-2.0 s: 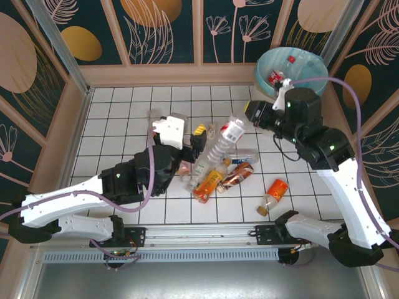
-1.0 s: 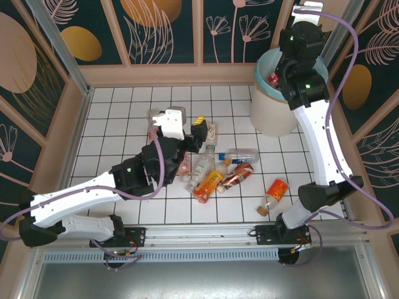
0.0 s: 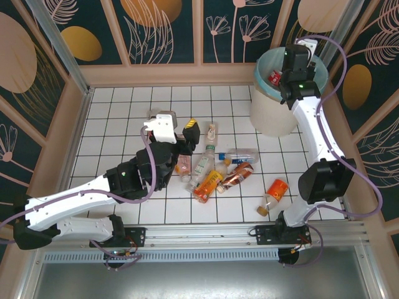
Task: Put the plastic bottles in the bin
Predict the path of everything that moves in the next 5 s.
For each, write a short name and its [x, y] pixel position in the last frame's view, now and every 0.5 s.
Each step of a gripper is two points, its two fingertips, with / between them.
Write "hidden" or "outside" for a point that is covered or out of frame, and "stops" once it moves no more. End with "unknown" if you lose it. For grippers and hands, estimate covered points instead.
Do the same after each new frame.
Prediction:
clear bottle with red label and red cap: [155, 131] [155, 131] [155, 131] [155, 131] [155, 131] [155, 131] [155, 131] [155, 131] [155, 131] [152, 130] [144, 123]
robot's left gripper: [173, 119]/[193, 119] [174, 120]/[193, 121] [173, 120]/[193, 121] [172, 120]/[192, 121] [168, 123]/[188, 122] [154, 118]/[171, 114] [124, 121]/[136, 112] [123, 125]/[135, 115] [122, 130]/[134, 120] [119, 127]/[131, 117] [117, 119]/[132, 107]
robot's right gripper: [301, 63]/[308, 64] [298, 78]/[303, 80] [290, 75]/[303, 79] [291, 60]/[303, 65] [281, 58]/[294, 62] [222, 89]/[236, 87] [164, 140]/[175, 135] [155, 154]/[166, 150] [151, 156]/[162, 152] [160, 152]/[166, 150] [155, 147]/[160, 144]

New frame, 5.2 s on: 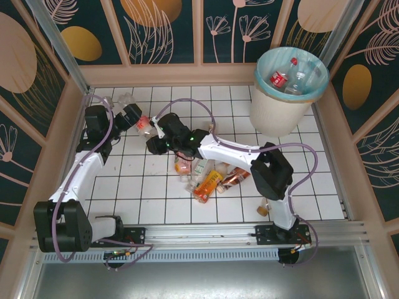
clear bottle with red label and red cap: [138, 118] [137, 123] [132, 116] [126, 108] [114, 96] [99, 85] [98, 87] [107, 84] [147, 57] [188, 30] [268, 24]
robot's left gripper: [123, 118]/[137, 108] [128, 119]/[139, 110] [133, 116]/[139, 109] [124, 109]/[127, 102] [104, 86]/[100, 80] [79, 70]/[72, 68] [84, 75]/[77, 72] [82, 78]/[74, 75] [81, 81]/[69, 77] [81, 96]/[77, 87] [121, 84]/[133, 79]
robot's right gripper: [150, 145]/[155, 142] [152, 150]/[157, 147] [156, 153]/[160, 149] [155, 145]/[165, 139] [180, 105]/[182, 98] [155, 102]/[154, 92] [147, 98]/[147, 90] [142, 92]/[143, 85] [141, 89]/[142, 85] [184, 49]/[190, 47] outside/[309, 3]

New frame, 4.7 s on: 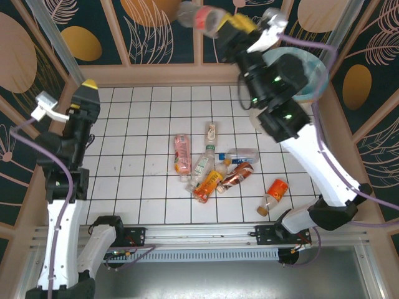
clear bottle with red label and red cap: [204, 19] [289, 38] [285, 83] [284, 83] [284, 83] [282, 85] [280, 86] [277, 88] stops
robot's left gripper: [86, 90]/[90, 80] [157, 91]/[171, 89] [176, 108]/[191, 109] [175, 113]/[190, 114] [176, 112]/[191, 112] [174, 112]/[189, 111] [172, 111]/[188, 110] [169, 110]/[185, 109] [160, 107]/[179, 108] [151, 118]/[172, 119] [157, 152]/[175, 150]
robot's right gripper: [226, 17]/[234, 17] [307, 23]/[318, 26] [287, 63]/[295, 65] [287, 69]/[294, 71] [287, 69]/[294, 71] [281, 79]/[288, 82] [280, 79]/[288, 82] [276, 64]/[289, 69] [254, 75]/[268, 77] [226, 112]/[237, 109] [198, 139]/[208, 136]

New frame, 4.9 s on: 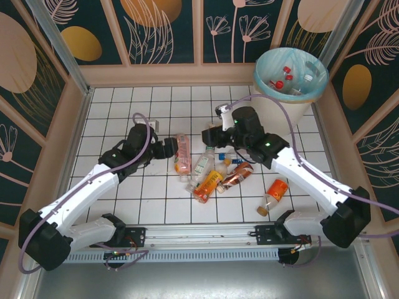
pink bottle: [182, 157] [182, 157] [179, 153] [167, 143] [145, 125] [122, 106] [117, 104] [117, 106] [117, 108] [176, 98] [250, 84]
robot's left gripper: [156, 144]/[174, 143] [168, 159]/[185, 156] [176, 157]/[190, 155] [166, 126]/[178, 121] [135, 97]/[134, 91] [126, 94]/[119, 89] [117, 95]/[108, 90] [122, 100]/[114, 96] [121, 104]/[107, 97] [103, 124]/[101, 112] [123, 115]/[144, 111]
robot's right gripper: [203, 133]/[212, 130] [199, 150]/[208, 147] [215, 143]/[225, 140] [211, 138]/[221, 135] [183, 135]/[191, 123] [159, 127]/[170, 112] [149, 130]/[159, 112] [143, 134]/[150, 118] [145, 129]/[149, 119] [167, 75]/[174, 68] [265, 47]/[275, 47]

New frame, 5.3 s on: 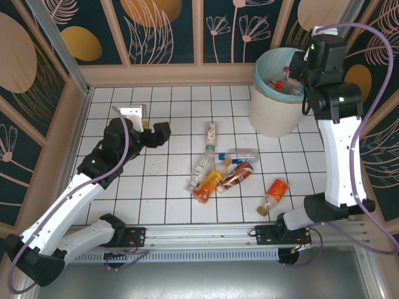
pink bottle: [294, 76] [289, 87] [288, 88] [285, 93] [285, 95] hidden hidden [285, 95] stops
orange drink bottle with orange cap: [211, 182] [211, 182] [211, 182] [211, 182] [211, 182] [211, 182] [211, 182] [211, 182] [210, 181] [210, 175] [209, 169]
brown coffee bottle: [236, 177] [236, 177] [236, 177] [236, 177] [236, 177] [236, 177] [236, 177] [236, 177] [236, 177] [240, 182] [245, 187]
cola bottle with red cap: [275, 82] [275, 81] [272, 81] [266, 83] [266, 83] hidden hidden [266, 83] stops
robot's left gripper: [148, 123]/[167, 123] [160, 130]/[178, 132] [162, 133]/[180, 134] [162, 133]/[180, 134] [161, 130]/[179, 130] [163, 133]/[181, 133] [189, 154]/[206, 158] [205, 176]/[220, 185] [204, 181]/[217, 190] [202, 185]/[214, 193] [196, 187]/[207, 193]
robot's right gripper: [301, 57]/[310, 58] [288, 77]/[295, 78] [286, 82]/[293, 83] [283, 89]/[293, 91] [278, 75]/[293, 78] [252, 79]/[267, 79] [244, 109]/[258, 107] [254, 121]/[268, 120] [250, 124]/[264, 124] [248, 124]/[262, 124] [237, 112]/[250, 111]

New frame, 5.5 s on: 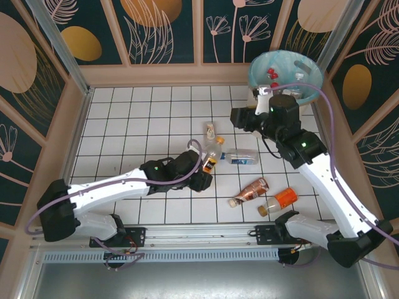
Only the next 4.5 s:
orange drink bottle with orange cap: [209, 163] [196, 148] [190, 145] [190, 146] [188, 141] [197, 128] [245, 81] [278, 67] [283, 85] [281, 85]
robot's left gripper: [198, 174]/[209, 178] [190, 159]/[200, 164] [185, 153]/[195, 160] [184, 155]/[193, 163] [180, 151]/[192, 160] [167, 141]/[187, 153] [159, 138]/[182, 149] [182, 132]/[203, 145] [187, 135]/[208, 146] [187, 134]/[208, 143]
robot's right gripper: [233, 110]/[246, 109] [212, 125]/[222, 119] [198, 131]/[204, 121] [194, 130]/[198, 120] [193, 125]/[194, 120] [196, 112]/[198, 108] [229, 52]/[235, 49] [301, 38]/[309, 38] [287, 59]/[294, 59] [286, 63]/[292, 63]

